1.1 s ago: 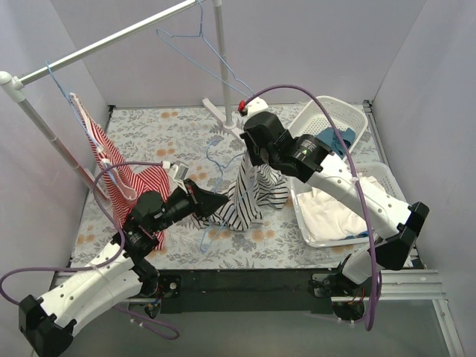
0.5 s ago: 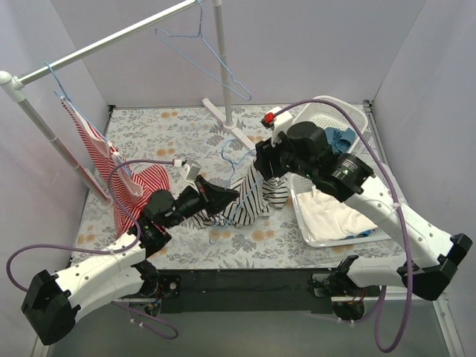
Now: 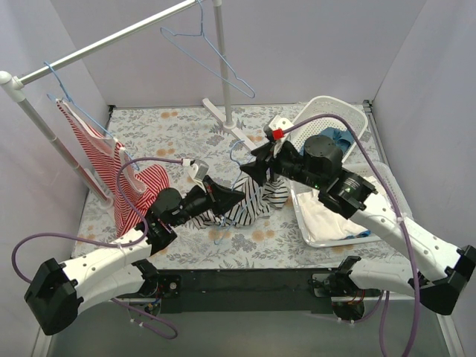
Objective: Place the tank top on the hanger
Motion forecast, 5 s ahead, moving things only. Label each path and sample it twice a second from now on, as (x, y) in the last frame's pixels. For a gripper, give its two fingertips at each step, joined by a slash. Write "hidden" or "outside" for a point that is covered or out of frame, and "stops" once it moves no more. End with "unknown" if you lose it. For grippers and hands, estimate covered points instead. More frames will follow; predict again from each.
blue wire hanger: (242, 190) (248, 193) (255, 196) (270, 197) (273, 196) (275, 193) (275, 190) (277, 184) (280, 185) (282, 186) (293, 194)
robot's left gripper: (244, 194)/(245, 195) (250, 195)/(251, 196) (246, 188)/(252, 191) (236, 191)/(240, 191) (241, 225)/(255, 224) (249, 219)/(259, 218) (246, 206)/(248, 206) (225, 193)/(227, 192) (239, 194)/(244, 194) (231, 200)/(240, 199) (235, 206)/(243, 206)
robot's right gripper: (240, 166)/(250, 152) (236, 160)/(238, 158) (245, 161)/(245, 161) (254, 167)/(254, 167) (257, 165)/(257, 165) (258, 165)/(258, 165) (266, 159)/(266, 159) (273, 147)/(273, 147) (278, 150)/(278, 150) (280, 153)/(280, 153) (282, 168)/(282, 168)

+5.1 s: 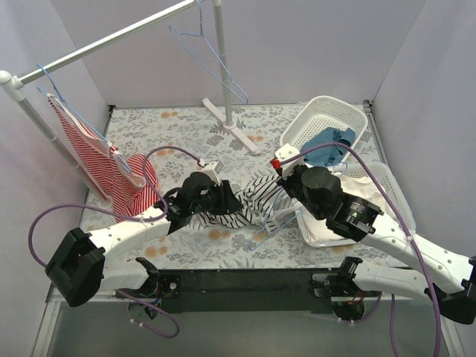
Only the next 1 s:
robot's left gripper: (235, 206)/(243, 206) (255, 224)/(263, 223) (266, 226)/(274, 225)

